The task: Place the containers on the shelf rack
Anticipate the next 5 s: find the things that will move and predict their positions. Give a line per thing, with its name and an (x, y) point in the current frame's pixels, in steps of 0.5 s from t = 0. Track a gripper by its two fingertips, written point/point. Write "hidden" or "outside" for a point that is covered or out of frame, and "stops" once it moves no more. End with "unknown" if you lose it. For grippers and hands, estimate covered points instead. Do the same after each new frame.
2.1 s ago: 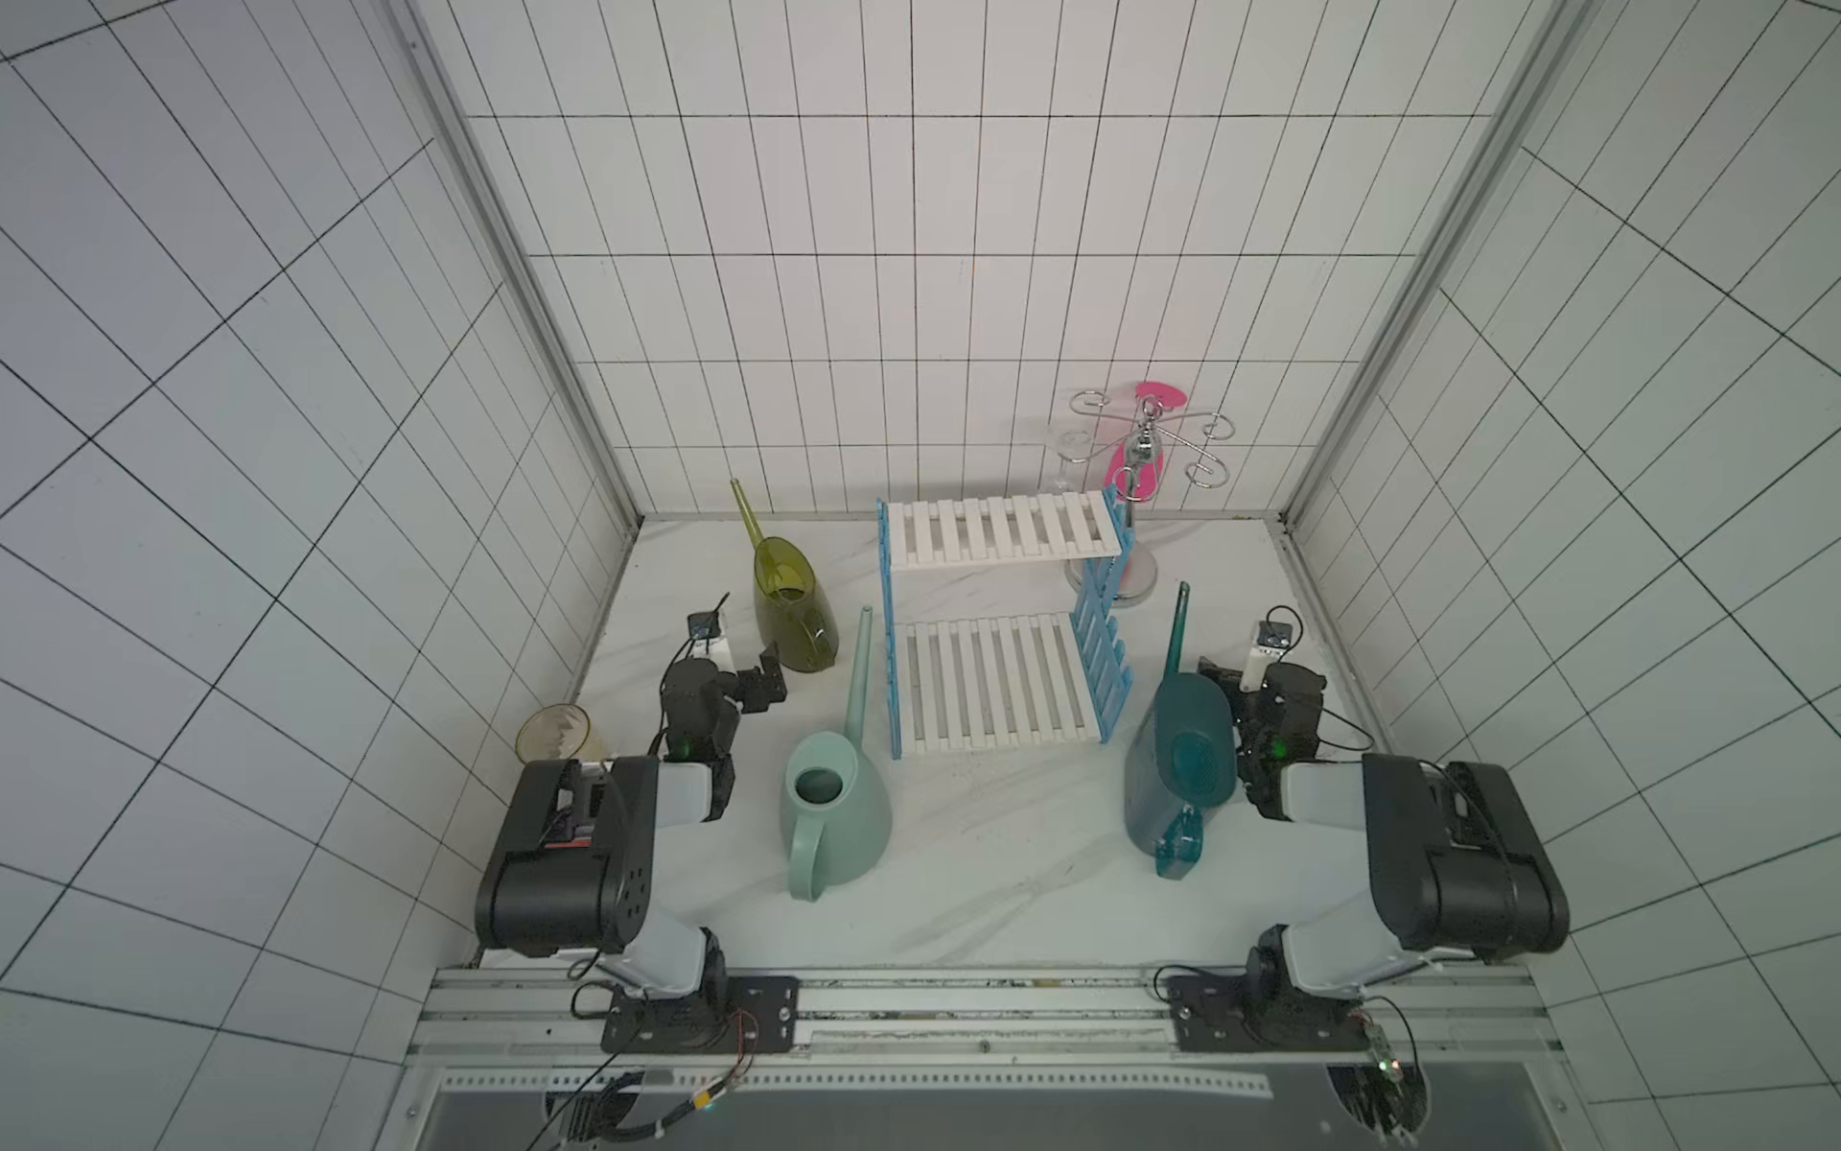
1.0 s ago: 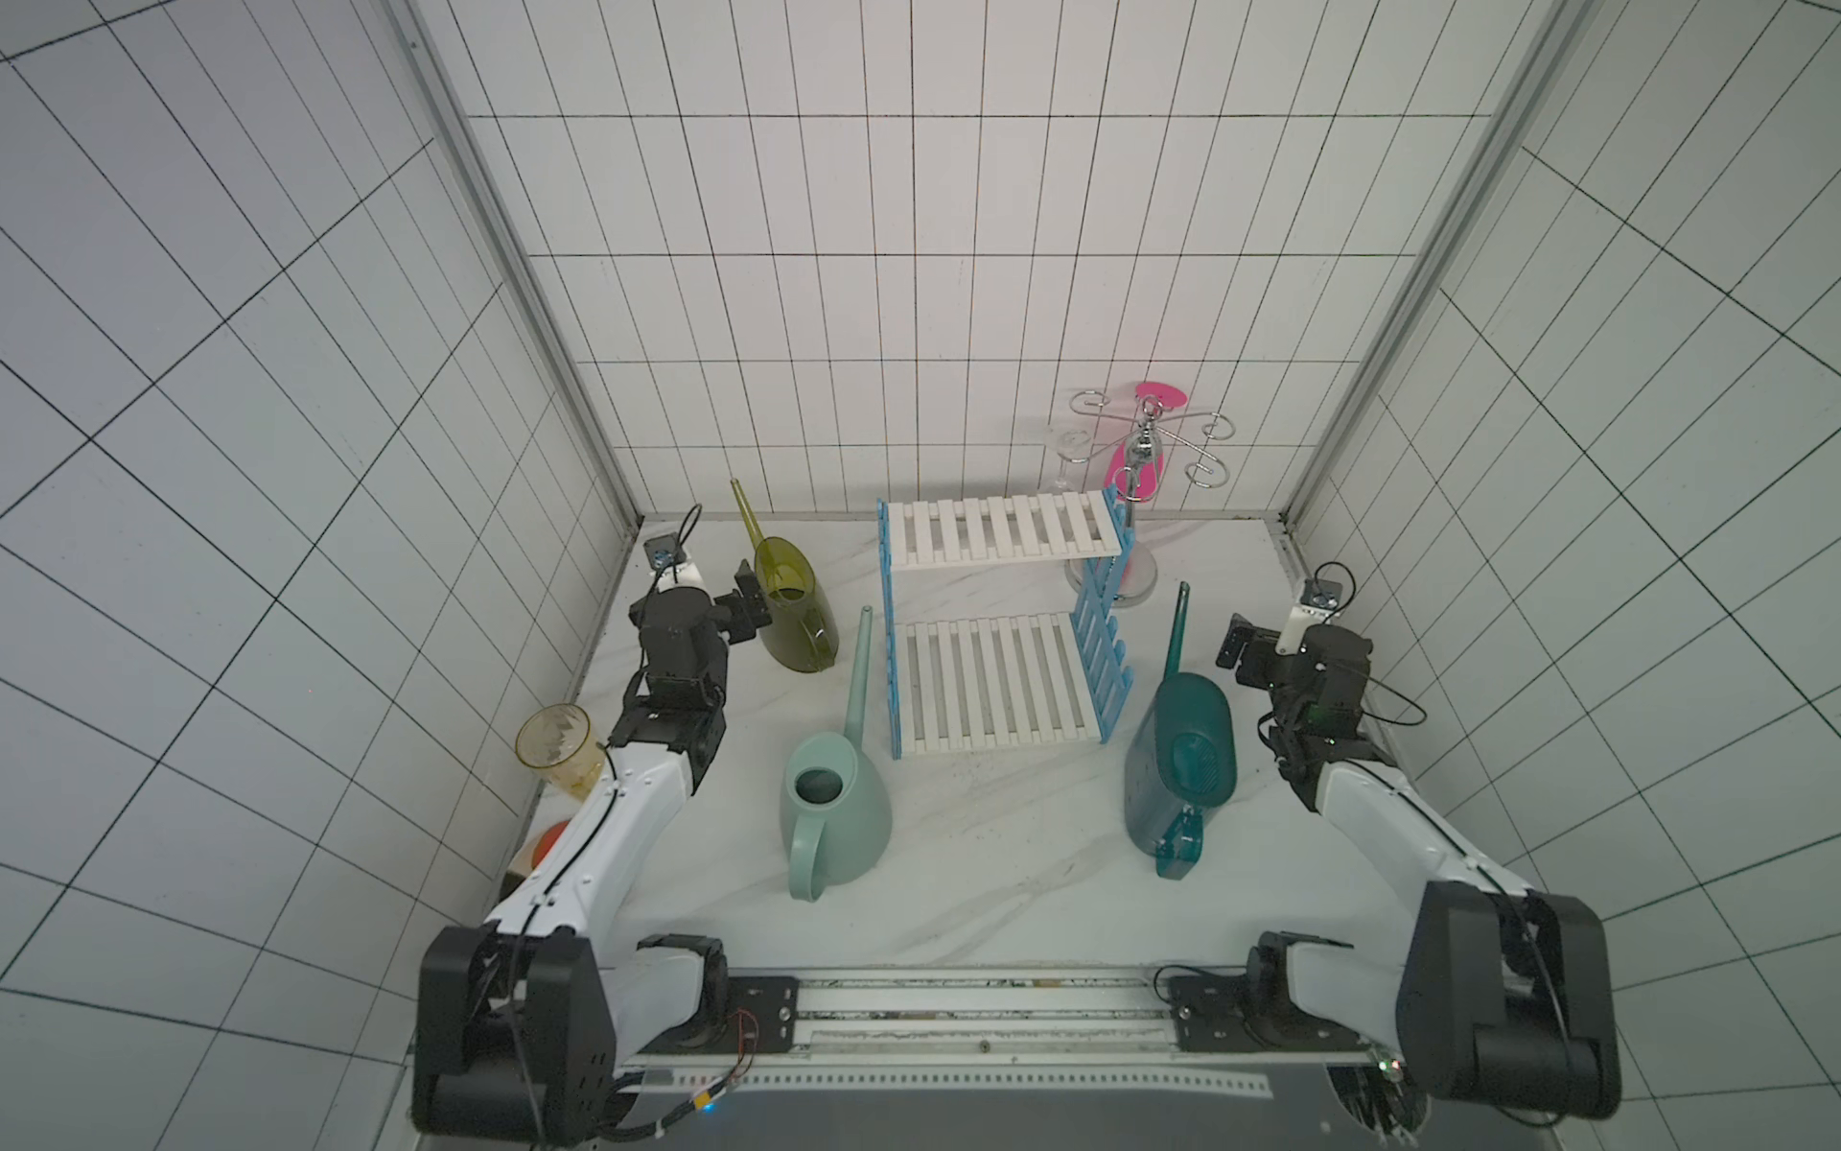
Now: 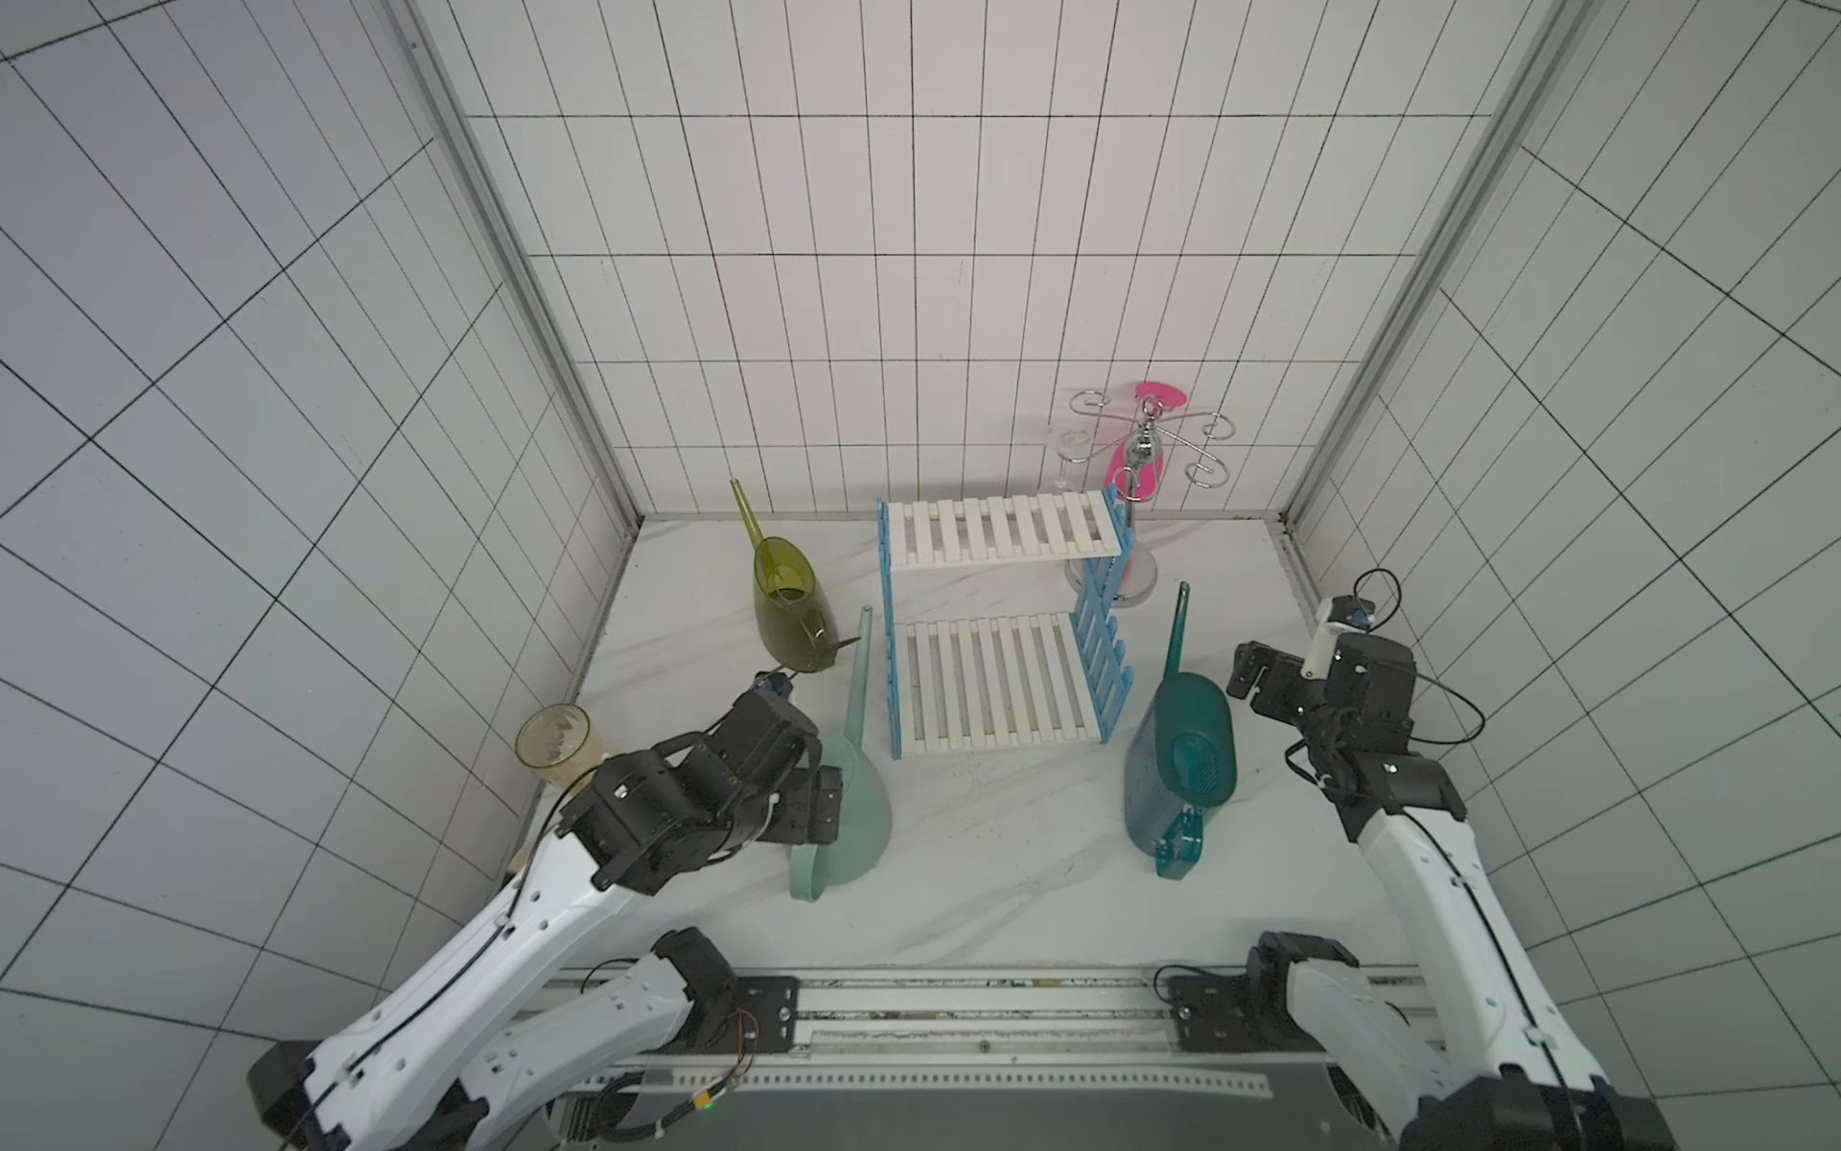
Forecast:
mint green watering can: (834, 800) (834, 800) (834, 800) (832, 795) (830, 790) (828, 788) (829, 787) (832, 772) (834, 731) (894, 733) (986, 834)
robot's left gripper: (753, 790)/(838, 797) (774, 814)/(853, 826) (781, 846)/(846, 847) (799, 843)/(840, 842) (807, 841)/(831, 841) (806, 841)/(830, 841) (805, 844)/(830, 844) (798, 835)/(823, 835) (794, 790)/(820, 791) (854, 772)/(878, 780) (931, 858)/(951, 877)
robot's right gripper: (1241, 647)/(1317, 671) (1230, 612)/(1305, 629) (1137, 634)/(1209, 625) (1137, 636)/(1210, 625) (1140, 637)/(1215, 626) (1146, 638)/(1221, 628) (1153, 638)/(1230, 630) (1154, 637)/(1231, 629) (1156, 636)/(1234, 628) (1164, 635)/(1245, 629) (1180, 633)/(1263, 633)

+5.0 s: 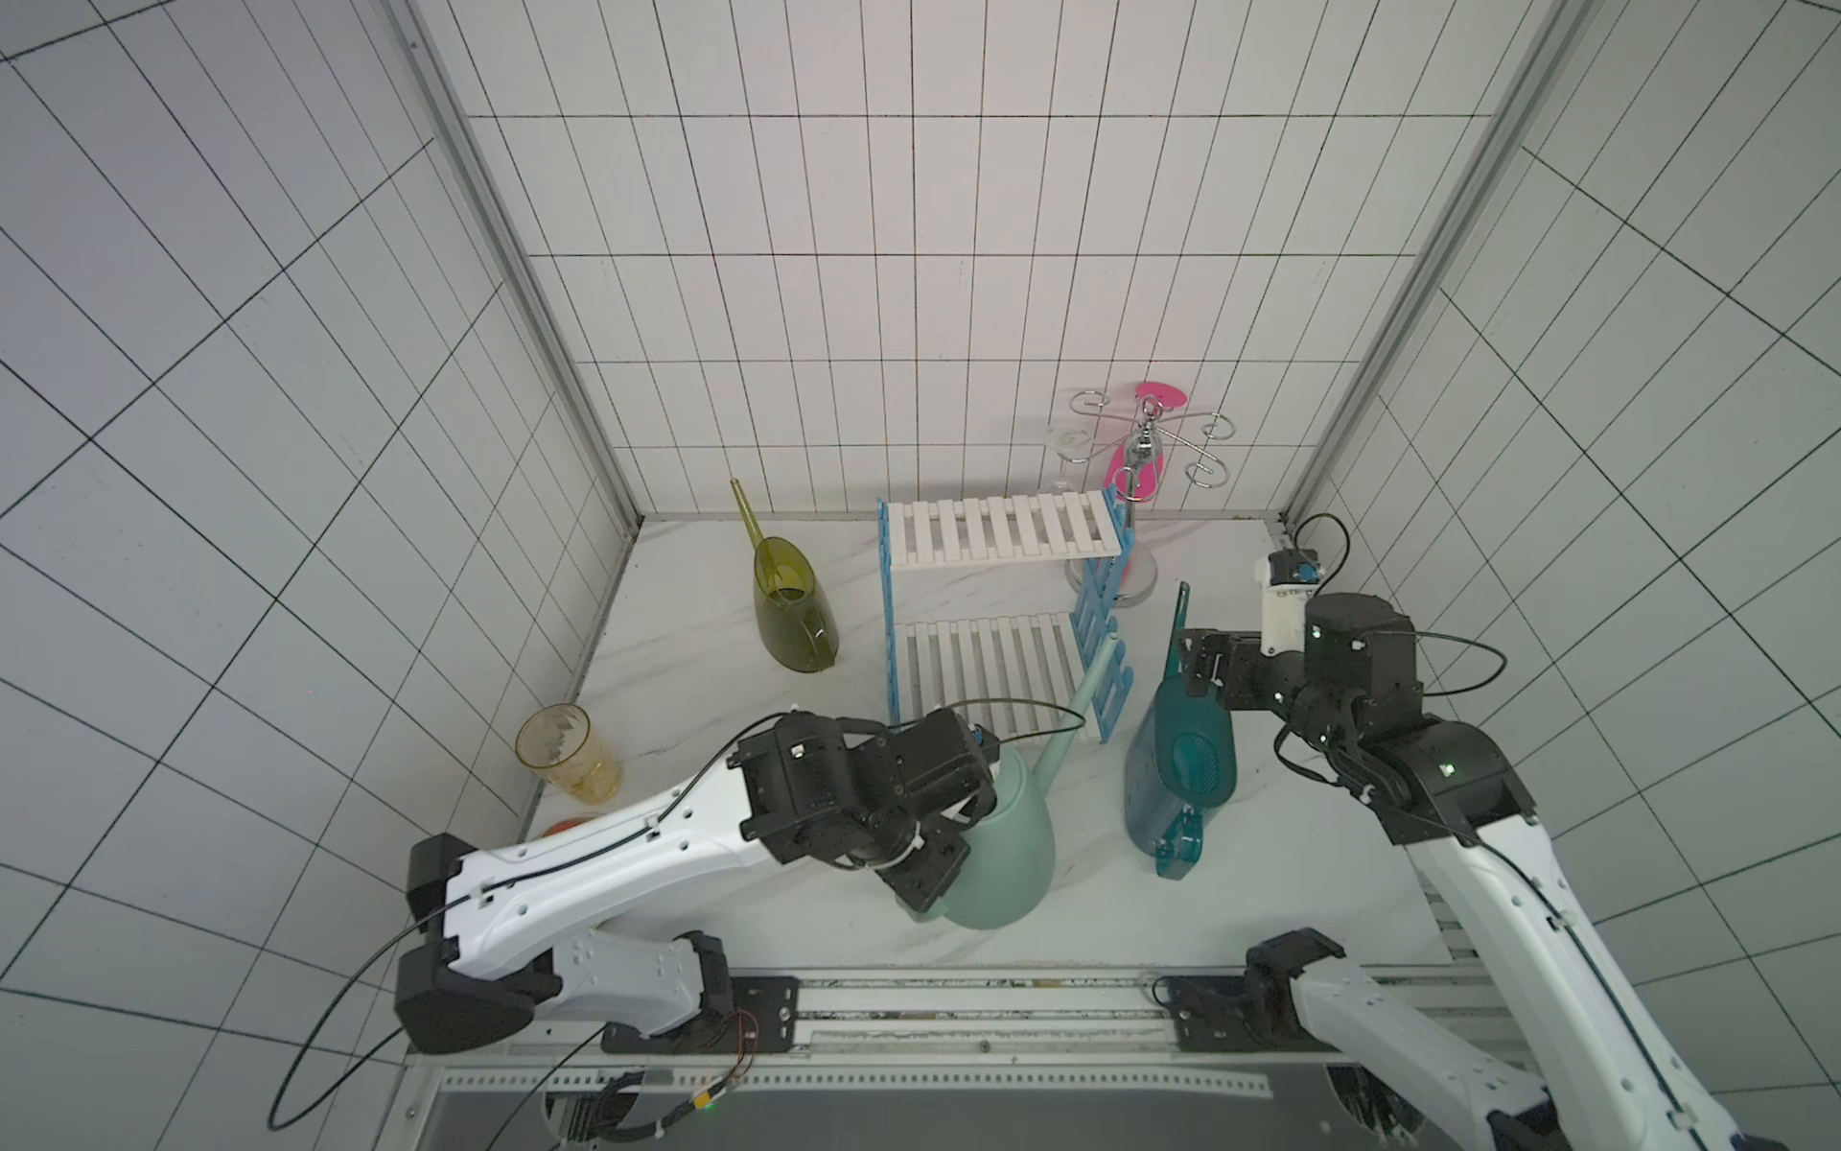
mint green watering can: (987, 834) (975, 814) (975, 778) (969, 740) (961, 711) (959, 687) (958, 670) stops
robot's left gripper: (931, 858)/(951, 877) (938, 833)/(960, 847) (948, 810)/(970, 822) (940, 772)/(962, 780) (933, 749)/(955, 756) (941, 724)/(963, 728) (946, 709)/(967, 711) stops
robot's right gripper: (1180, 633)/(1263, 633) (1194, 635)/(1278, 636) (1208, 638)/(1294, 639) (1138, 706)/(1200, 683) stops

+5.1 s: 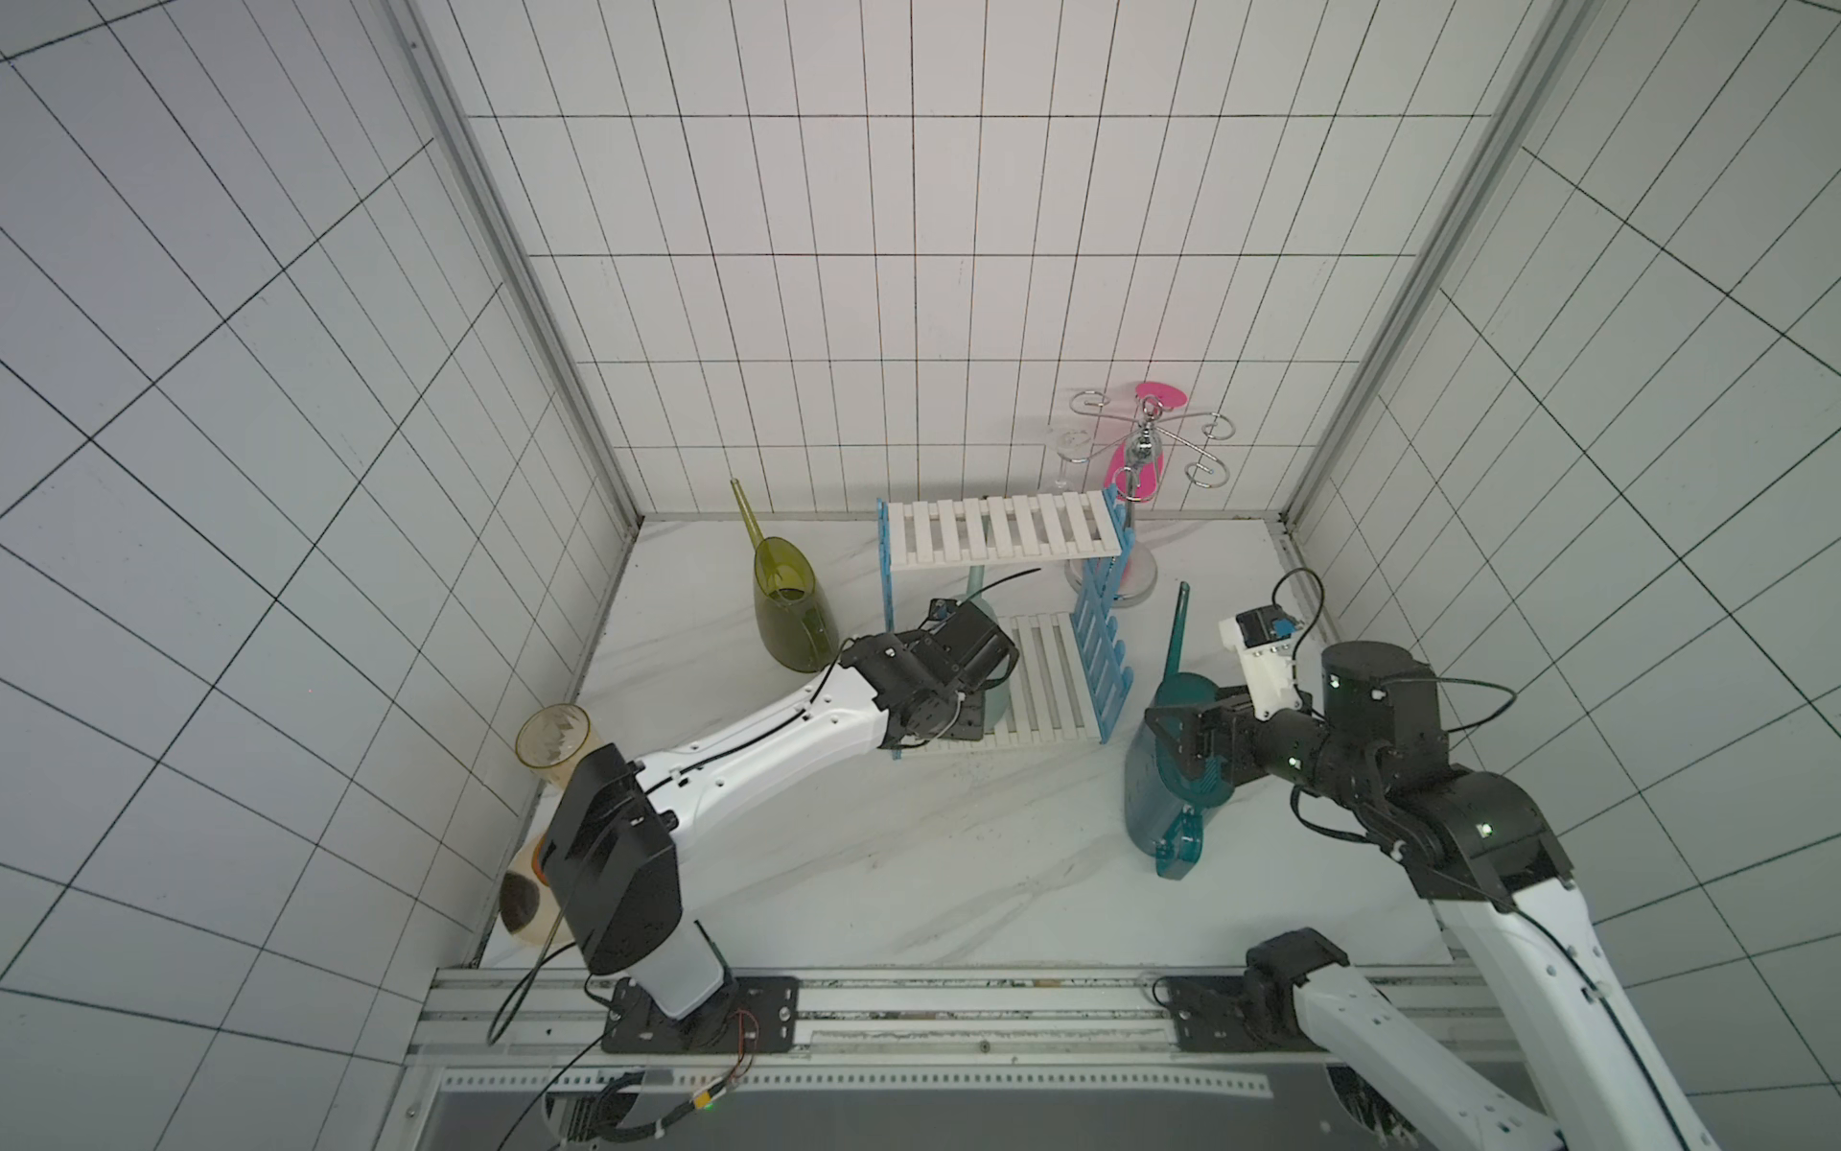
dark teal watering can: (1177, 763) (1177, 763) (1177, 763) (1177, 762) (1180, 756) (1188, 754) (1207, 735) (1210, 722) (1192, 738) (1148, 777) (1098, 768)
robot's left gripper: (927, 709)/(971, 712) (873, 711)/(954, 719) (877, 704)/(958, 714) (873, 701)/(954, 710) (865, 695)/(946, 703) (853, 695)/(934, 700) stops
robot's right gripper: (1145, 715)/(1211, 694) (1184, 742)/(1258, 741) (1193, 809)/(1264, 813) (1153, 826)/(1230, 832) (1169, 824)/(1214, 832) (1183, 823)/(1201, 827) (1205, 816)/(1224, 819) (1250, 787)/(1270, 786) (1234, 822)/(1251, 816) (1208, 869)/(1222, 860) (1126, 831)/(1142, 827)

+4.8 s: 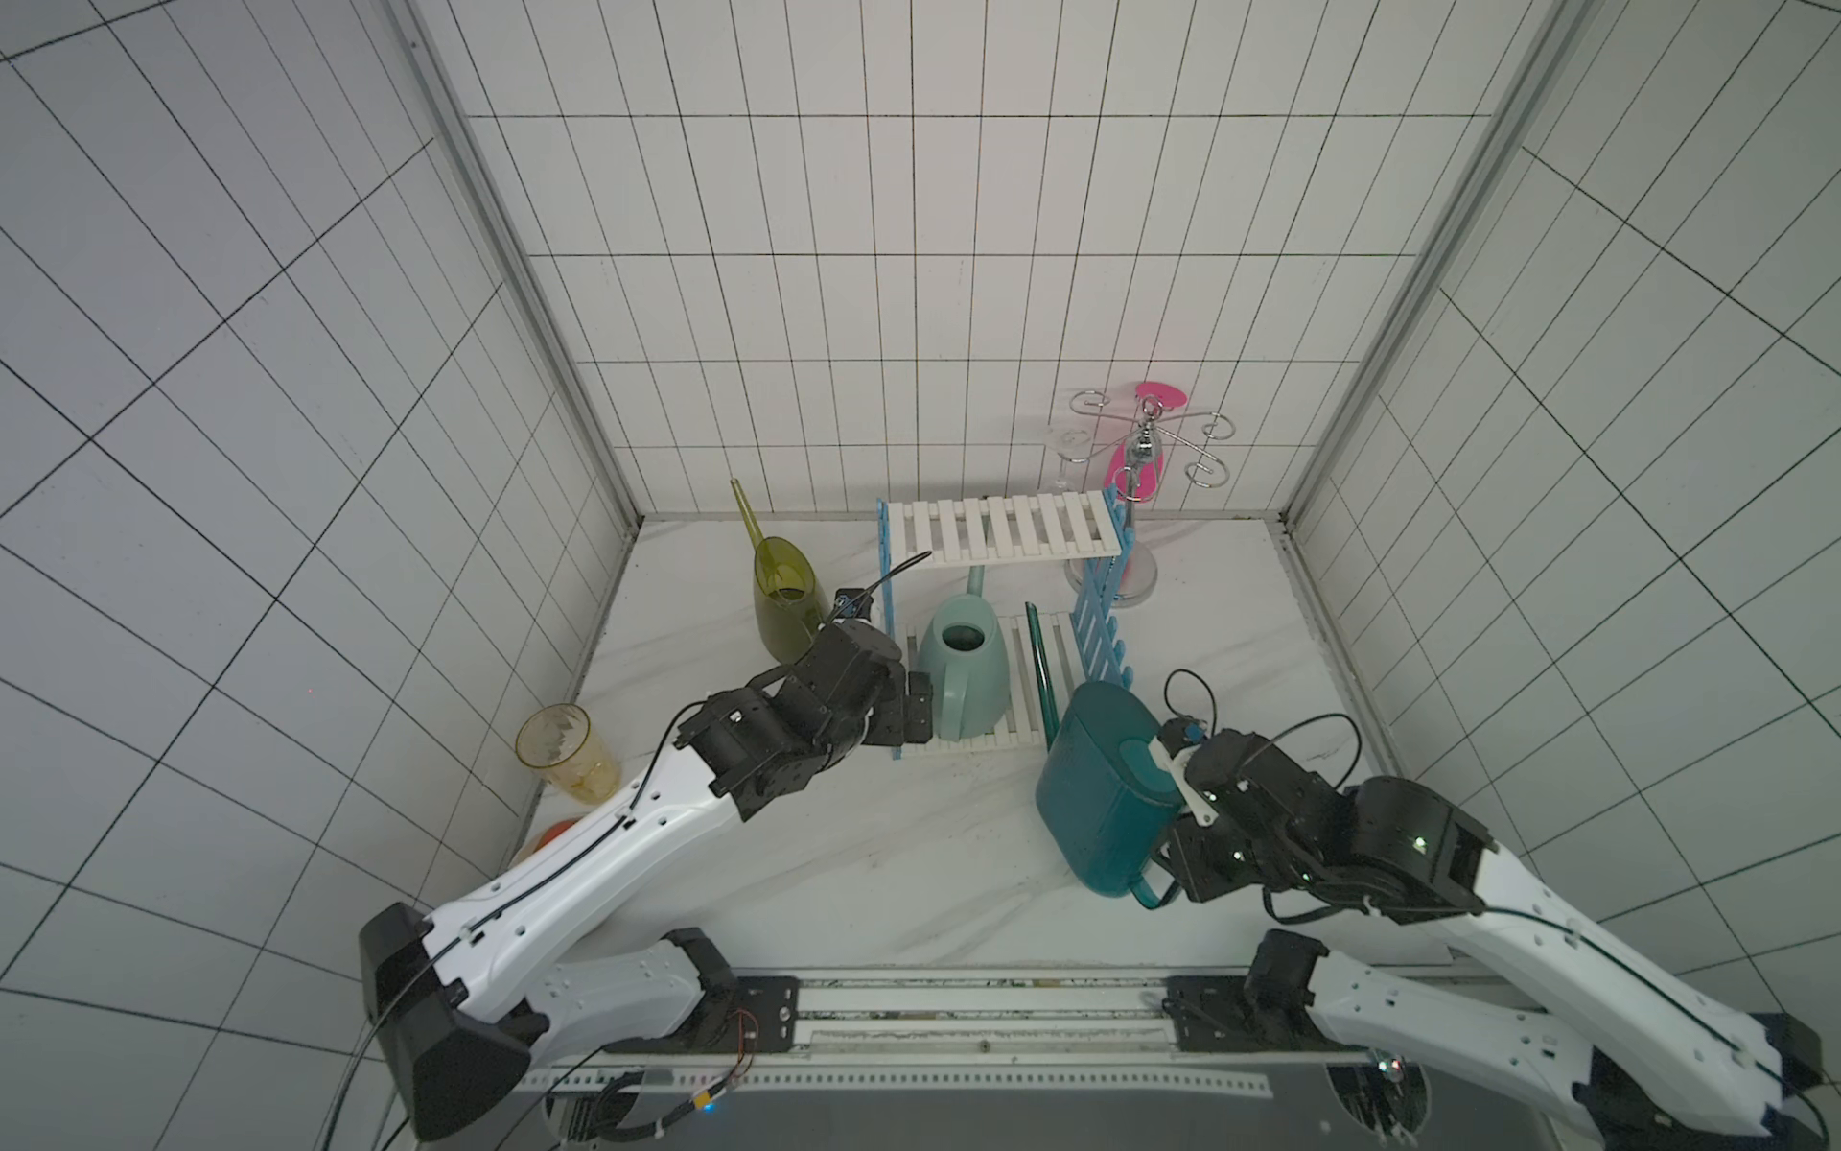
dark teal watering can: (1108, 783) (1085, 745) (1079, 713) (1080, 686) (1079, 666) (1071, 651) (1063, 640) stops
robot's left gripper: (848, 689)/(927, 691) (844, 687)/(924, 688) (838, 689)/(917, 687) (838, 690)/(916, 687) (835, 694)/(913, 690) (825, 699)/(902, 694) (824, 700)/(901, 694) (823, 701)/(900, 696) (824, 704)/(900, 699) (805, 697)/(883, 691) (772, 683)/(840, 669)
robot's right gripper: (1151, 851)/(1167, 845) (1116, 809)/(1133, 806) (1100, 778)/(1118, 775) (1092, 752)/(1109, 749) (1082, 732)/(1099, 730) (1075, 710)/(1091, 709) (1061, 700)/(1077, 700) (1055, 694)/(1071, 694) (1046, 690)/(1074, 690) (1048, 684)/(1094, 683) (1049, 690)/(1127, 667)

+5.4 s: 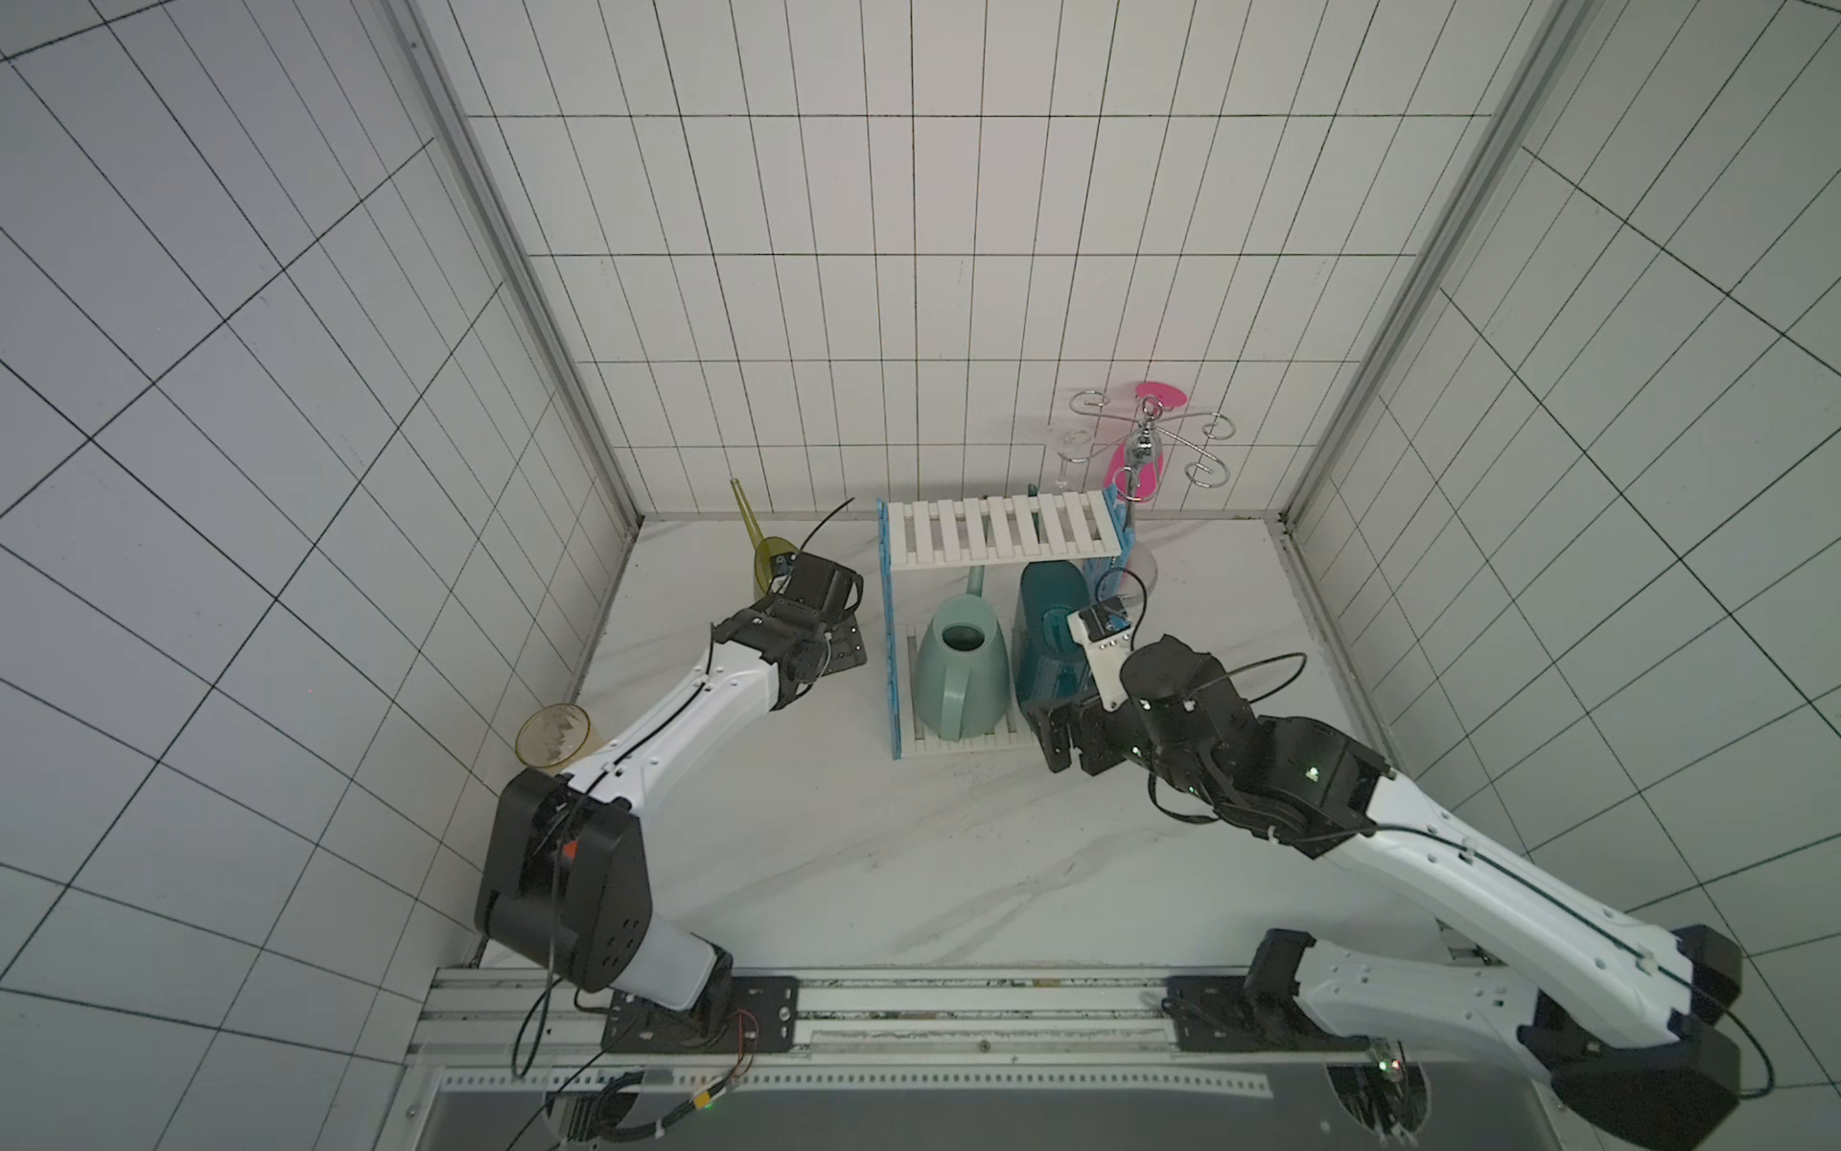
translucent olive watering can: (791, 596) (791, 596) (787, 594) (775, 595) (752, 551) (788, 439) (902, 445) (950, 458) (951, 465) stops
robot's left gripper: (784, 658)/(845, 641) (778, 646)/(828, 628) (788, 632)/(816, 621) (781, 628)/(800, 622) (752, 588)/(773, 582) (768, 493)/(791, 488) (899, 474)/(923, 476) (925, 517)/(949, 523) stops
robot's right gripper: (1023, 708)/(1096, 675) (1032, 704)/(1105, 671) (1035, 707)/(1108, 674) (1049, 711)/(1123, 678) (1057, 710)/(1131, 678) (1063, 708)/(1138, 676) (1083, 708)/(1161, 679) stops

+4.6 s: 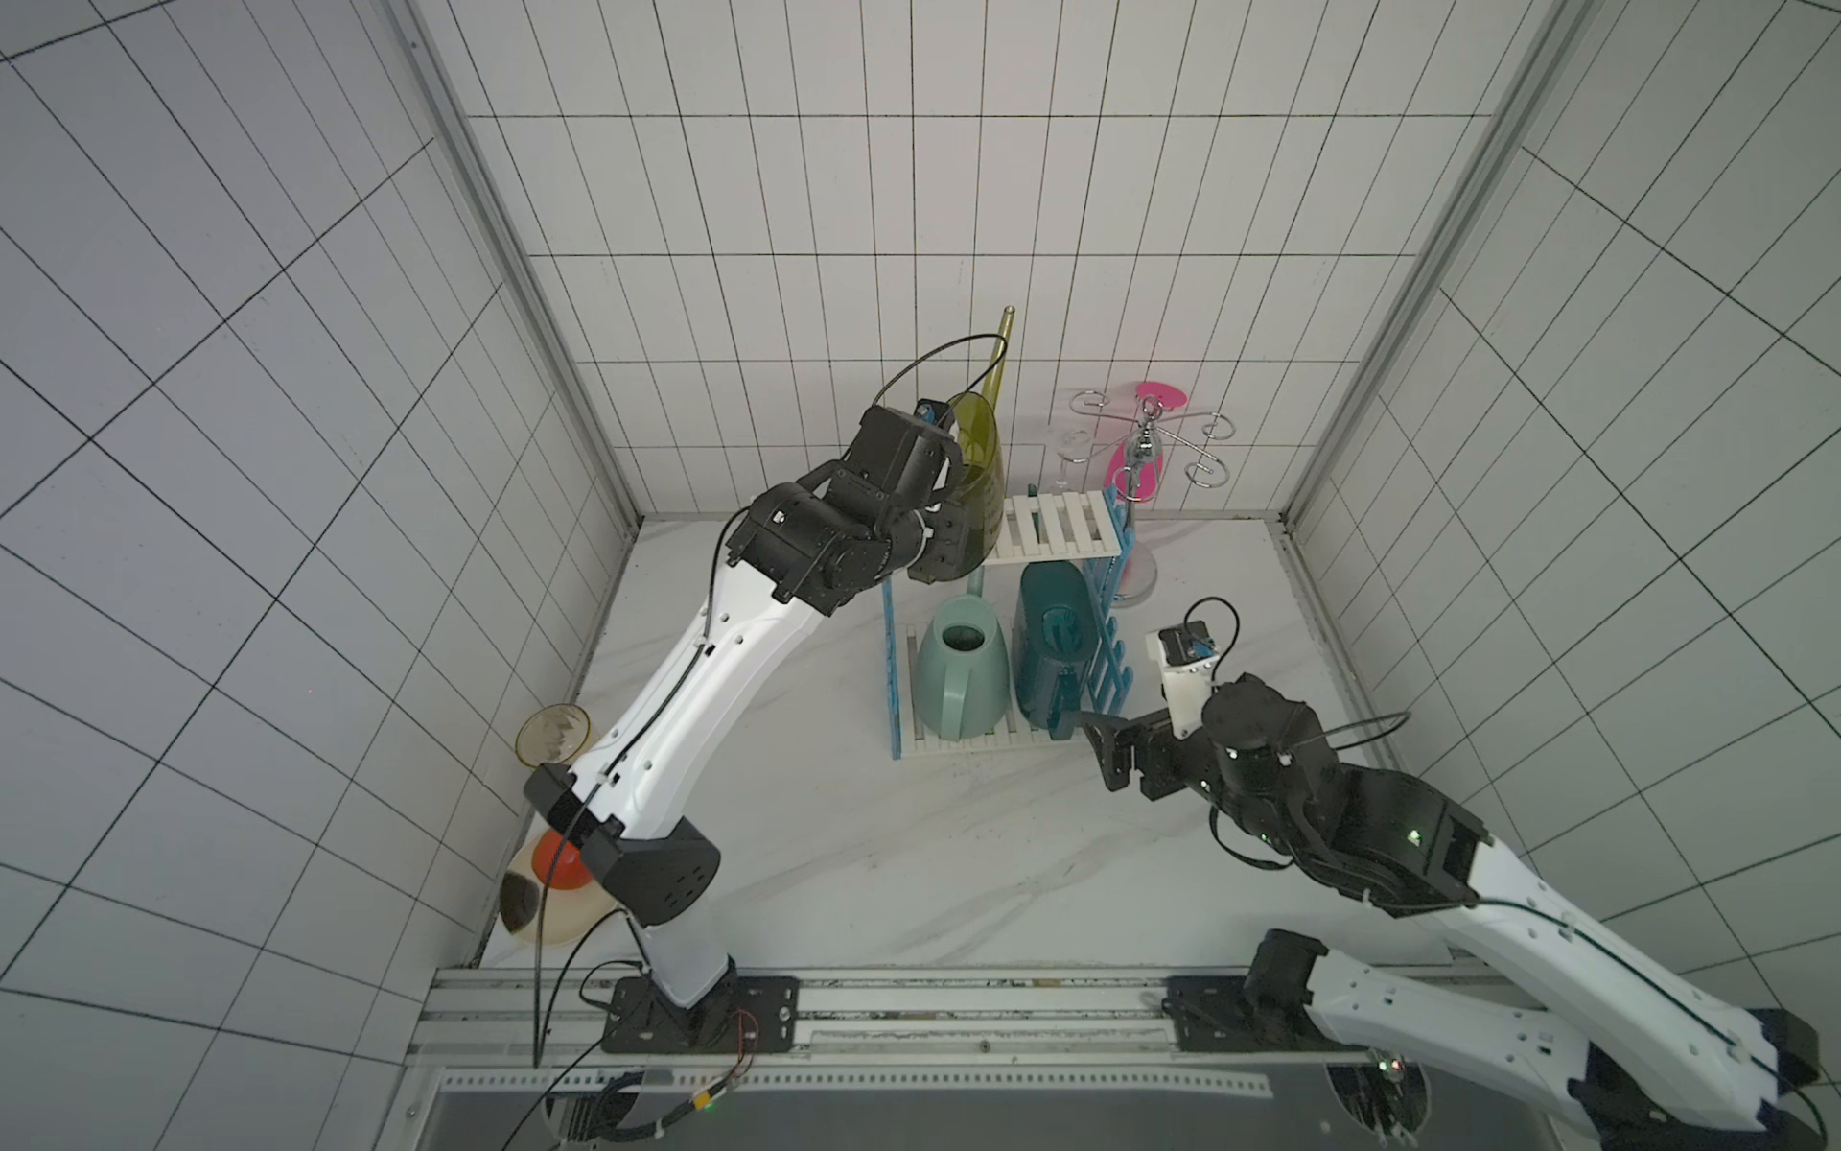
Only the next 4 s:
robot's left gripper: (930, 520)/(954, 526) (925, 509)/(954, 516) (918, 510)/(954, 518) (855, 523)/(919, 537) (661, 561)/(755, 551) (608, 655)/(688, 624) (652, 686)/(721, 660) (691, 662)/(756, 649) (701, 649)/(766, 641)
robot's right gripper: (1083, 718)/(1159, 689) (1083, 718)/(1159, 690) (1082, 718)/(1159, 690) (1089, 716)/(1166, 689) (1111, 695)/(1193, 672) (1210, 665)/(1298, 673) (1266, 686)/(1345, 715) (1236, 687)/(1306, 709) (1215, 668)/(1282, 683)

